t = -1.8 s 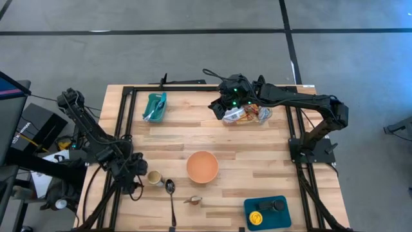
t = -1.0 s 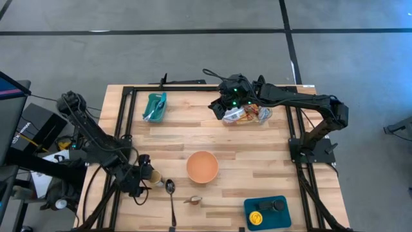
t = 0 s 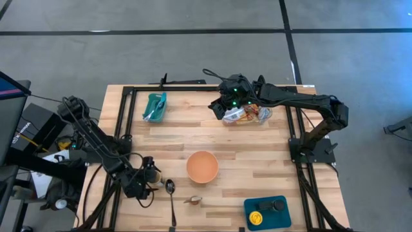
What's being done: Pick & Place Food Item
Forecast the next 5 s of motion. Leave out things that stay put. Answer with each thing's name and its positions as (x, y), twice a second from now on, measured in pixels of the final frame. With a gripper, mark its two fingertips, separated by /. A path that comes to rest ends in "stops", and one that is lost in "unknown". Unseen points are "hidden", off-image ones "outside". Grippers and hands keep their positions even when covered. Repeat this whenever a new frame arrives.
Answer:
jar with tan lid: (156, 179) (157, 180) (158, 181) (157, 181) (156, 182) (156, 181) (157, 184) (158, 183) (158, 181) (159, 176) (161, 170)
robot's left gripper: (160, 173)/(158, 189) (160, 173)/(158, 189) (160, 175)/(158, 192) (158, 171)/(157, 188) (158, 176)/(155, 192) (158, 174)/(155, 189) (160, 179)/(156, 194) (160, 179)/(156, 194) (160, 176)/(156, 191) (163, 166)/(161, 182) (167, 156)/(168, 172)

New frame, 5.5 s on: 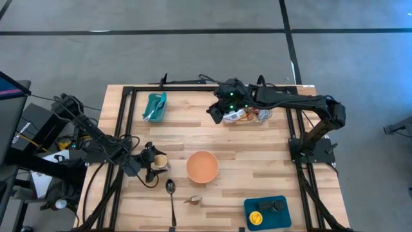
jar with tan lid: (162, 163) (162, 163) (162, 162) (162, 161) (162, 161) (162, 160) (162, 160) (162, 160) (164, 159) (168, 156) (178, 149)
robot's left gripper: (166, 156)/(167, 170) (166, 155)/(167, 170) (166, 155)/(166, 170) (166, 154)/(167, 169) (167, 156)/(168, 168) (167, 157)/(168, 168) (167, 157)/(168, 168) (167, 157)/(168, 168) (170, 158)/(171, 170) (175, 152)/(176, 165) (187, 146)/(187, 158)

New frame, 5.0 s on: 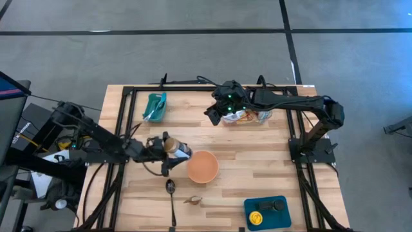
jar with tan lid: (178, 149) (185, 147) (190, 143) (190, 144) (190, 145) (198, 143) (204, 142) stops
robot's left gripper: (187, 146)/(187, 158) (195, 148)/(195, 159) (196, 144)/(196, 154) (195, 149)/(194, 159) (196, 148)/(194, 158) (204, 143)/(203, 153) (214, 142)/(213, 153) stops
robot's right gripper: (204, 113)/(206, 110) (212, 117)/(214, 114) (212, 124)/(213, 122) (206, 133)/(207, 131) (204, 141)/(205, 129) (204, 140)/(205, 127) (206, 144)/(208, 130) (203, 149)/(205, 137) stops

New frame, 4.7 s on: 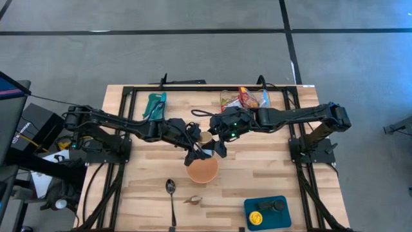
jar with tan lid: (207, 144) (207, 144) (207, 145) (207, 144) (207, 140) (207, 139) (207, 138) (207, 138) (207, 137) (207, 134) (209, 145)
robot's left gripper: (211, 144)/(211, 155) (211, 142)/(211, 156) (207, 143)/(207, 157) (195, 137)/(196, 150) (186, 123)/(186, 135) (171, 106)/(173, 116) (157, 99)/(160, 107) (154, 99)/(156, 105) stops
robot's right gripper: (202, 148)/(203, 138) (202, 148)/(203, 137) (203, 148)/(204, 138) (203, 145)/(205, 135) (203, 141)/(205, 131) (202, 139)/(205, 129) (202, 139)/(205, 129) (202, 139)/(205, 129) (202, 138)/(205, 129) (202, 133)/(205, 124) (204, 144)/(205, 134)

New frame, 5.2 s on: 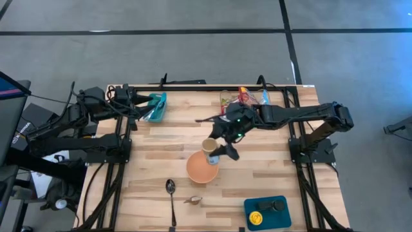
jar with tan lid: (210, 151) (219, 150) (230, 155) (251, 168) (264, 182) (274, 198) (285, 213) (285, 218) (279, 218) (276, 221) (274, 219)
robot's right gripper: (209, 153)/(205, 142) (221, 156)/(213, 144) (231, 161)/(223, 149) (252, 176)/(244, 162) (264, 191)/(259, 176) (274, 211)/(269, 194) (288, 223)/(281, 207) (287, 229)/(281, 213) (279, 227)/(274, 211) outside/(272, 217) (275, 230)/(270, 215)

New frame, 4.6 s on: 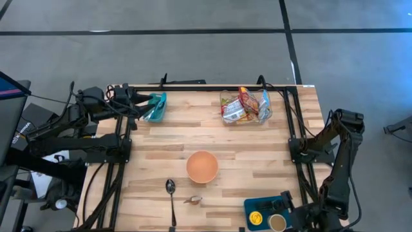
jar with tan lid: (276, 221) (273, 219) (271, 217) stops
robot's right gripper: outside/(272, 217) (275, 230)/(269, 214) (273, 227)/(267, 212) (272, 224)/(267, 210) (269, 224)/(265, 210) (269, 224)/(265, 210) (269, 225)/(265, 209) (270, 226)/(265, 211) (270, 226)/(266, 210) (269, 227)/(264, 208) (269, 229)/(263, 207)

